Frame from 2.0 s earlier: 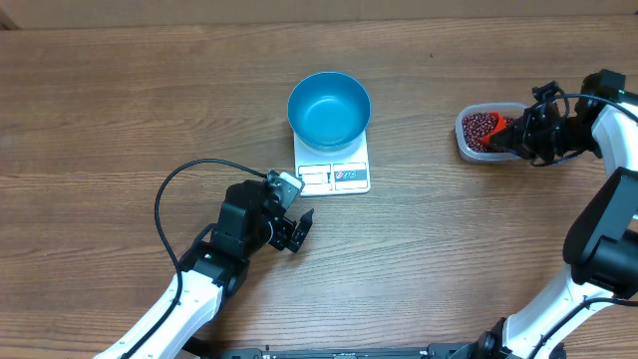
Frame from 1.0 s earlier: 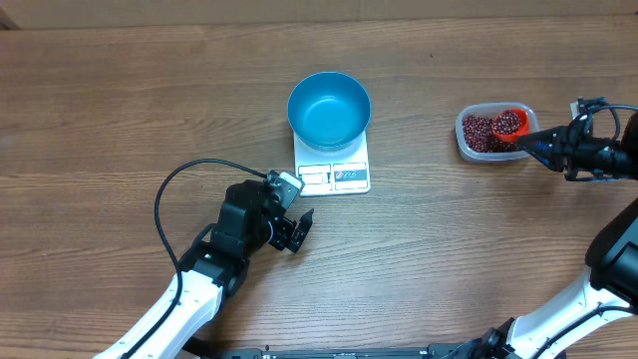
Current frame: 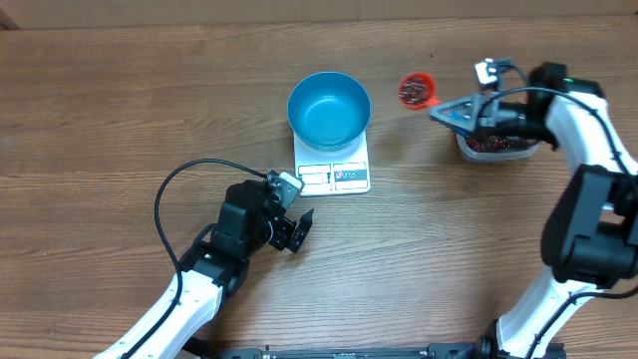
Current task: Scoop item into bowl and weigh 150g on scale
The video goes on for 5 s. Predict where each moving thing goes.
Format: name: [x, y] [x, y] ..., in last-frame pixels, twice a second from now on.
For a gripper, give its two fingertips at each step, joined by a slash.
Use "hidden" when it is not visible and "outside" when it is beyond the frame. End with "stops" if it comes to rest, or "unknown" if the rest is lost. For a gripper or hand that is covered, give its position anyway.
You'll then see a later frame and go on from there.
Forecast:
red measuring scoop: [420, 93] [357, 97] [338, 98] [334, 91] hidden hidden [471, 65] [522, 78] hidden hidden hidden
robot's right gripper: [431, 114]/[431, 114] [356, 117]/[356, 117] [340, 110]/[340, 110] [344, 111]/[344, 111] [346, 110]/[346, 110] [349, 110]/[349, 110] [498, 101]/[498, 101] [514, 130]/[514, 130] [503, 145]/[503, 145] [499, 137]/[499, 137] [503, 140]/[503, 140]

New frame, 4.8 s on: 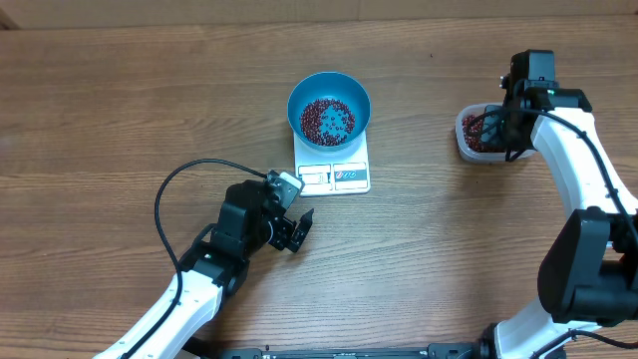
red measuring scoop: hidden hidden hidden [493, 129] [495, 130] [488, 128] [490, 127] [499, 128] [494, 127] [464, 105] [371, 90]
robot's right gripper: [499, 137]/[499, 137] [504, 151]/[504, 151] [481, 148]/[481, 148] [481, 148]/[481, 148] [486, 150]/[486, 150] [475, 147]/[475, 147] [476, 145]/[476, 145] [497, 144]/[497, 144] [494, 145]/[494, 145] [462, 123]/[462, 123] [379, 111]/[379, 111]

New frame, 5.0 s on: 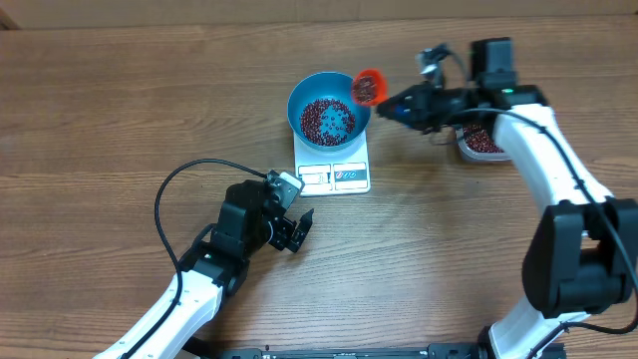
red measuring scoop: [371, 90] [341, 106] [337, 88] [352, 76] [369, 73] hidden hidden hidden hidden hidden [490, 126]
robot's right gripper: [379, 111]/[379, 111] [345, 128]/[345, 128] [345, 112]/[345, 112] [349, 112]/[349, 112] [441, 87]/[441, 87] [506, 123]/[506, 123] [509, 149]/[509, 149] [514, 147]/[514, 147] [507, 151]/[507, 151] [490, 151]/[490, 151] [484, 148]/[484, 148]

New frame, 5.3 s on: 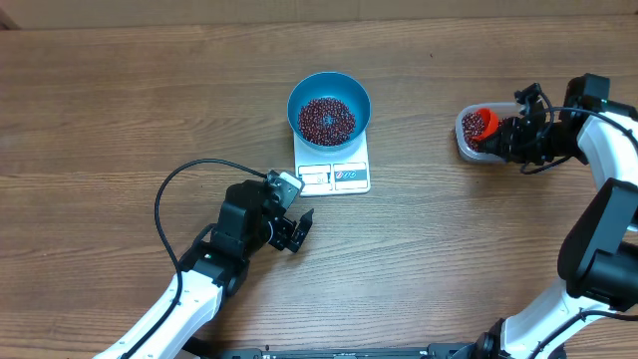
red measuring scoop: [485, 126] [510, 126] [498, 114] [413, 104] [352, 99] hidden hidden hidden hidden hidden hidden
robot's right gripper: [482, 146]/[482, 146] [506, 146]/[506, 146] [500, 136]/[500, 136] [408, 117]/[408, 117] [348, 128]/[348, 128] [346, 117]/[346, 117] [348, 114]/[348, 114] [406, 95]/[406, 95] [527, 110]/[527, 110] [510, 142]/[510, 142] [503, 152]/[503, 152]

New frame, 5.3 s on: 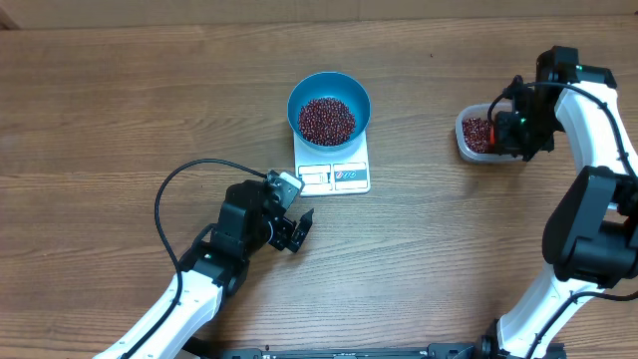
red measuring scoop: [495, 135] [478, 132] [478, 131] [489, 129] [492, 122] [461, 111] [404, 98] [348, 103] hidden hidden [445, 68]
robot's right gripper: [497, 153]/[497, 153] [475, 162]/[475, 162] [472, 157]/[472, 157] [487, 151]/[487, 151] [489, 147]/[489, 147] [478, 132]/[478, 132] [408, 125]/[408, 125] [348, 129]/[348, 129] [354, 120]/[354, 120] [356, 117]/[356, 117] [390, 101]/[390, 101]

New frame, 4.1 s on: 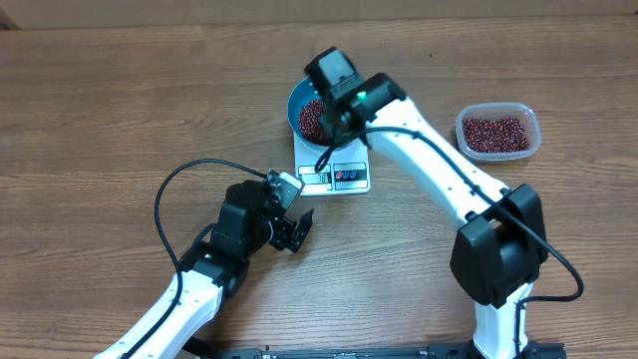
red measuring scoop: hidden hidden [445, 68] [498, 107] [489, 126] [486, 122] [487, 124] [489, 126] [490, 129] [491, 131] hidden
robot's right gripper: [355, 119]/[355, 119] [353, 118]/[353, 118] [420, 101]/[420, 101] [512, 140]/[512, 140] [492, 145]/[492, 145] [489, 139]/[489, 139] [489, 136]/[490, 136] [492, 130]/[492, 130] [492, 133]/[492, 133] [502, 141]/[502, 141] [516, 139]/[516, 139]

